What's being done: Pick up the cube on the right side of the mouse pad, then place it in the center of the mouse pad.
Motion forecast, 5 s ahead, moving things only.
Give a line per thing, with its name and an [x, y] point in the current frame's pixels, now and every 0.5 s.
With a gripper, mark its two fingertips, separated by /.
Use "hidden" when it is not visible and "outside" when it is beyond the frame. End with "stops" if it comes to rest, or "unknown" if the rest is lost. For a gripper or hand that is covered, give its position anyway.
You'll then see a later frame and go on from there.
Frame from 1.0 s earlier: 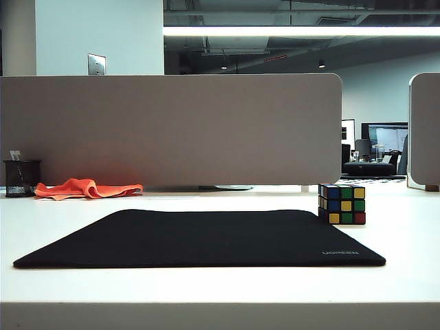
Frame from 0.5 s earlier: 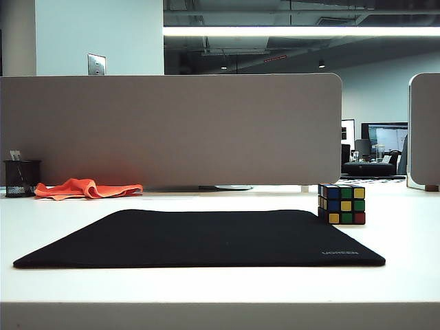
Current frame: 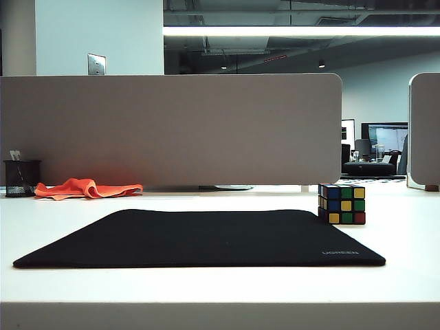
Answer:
Rubik's cube: [342, 204] [342, 204] [342, 204] [342, 204] [342, 204] [342, 204] [342, 204] [341, 203] [341, 202] [325, 179] [274, 105]
robot's left gripper: outside outside outside [8, 4]/[9, 4] [7, 10]/outside [33, 31]/[49, 18] [30, 51]/[64, 27] [31, 51]/[65, 26] [28, 55]/[63, 30] stops
robot's right gripper: outside outside outside outside [406, 40]/[414, 43] [349, 78]/[399, 89] [333, 148]/[382, 151] [324, 175]/[372, 175] [320, 191]/[364, 192] [326, 186]/[358, 187] [264, 85]/[294, 96]

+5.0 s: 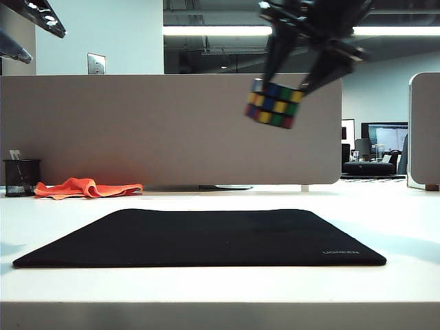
Rubik's cube: [274, 104] [232, 195] [225, 210] stops
robot's left gripper: [27, 58]/[62, 33] [27, 58]/[62, 33] [27, 58]/[61, 33] [39, 36]/[39, 36] outside outside outside outside outside outside outside
robot's right gripper: [266, 85]/[295, 96] [207, 171]/[247, 176] [233, 82]/[270, 89] [366, 7]/[370, 7] [415, 3]/[419, 3] outside outside outside outside outside outside

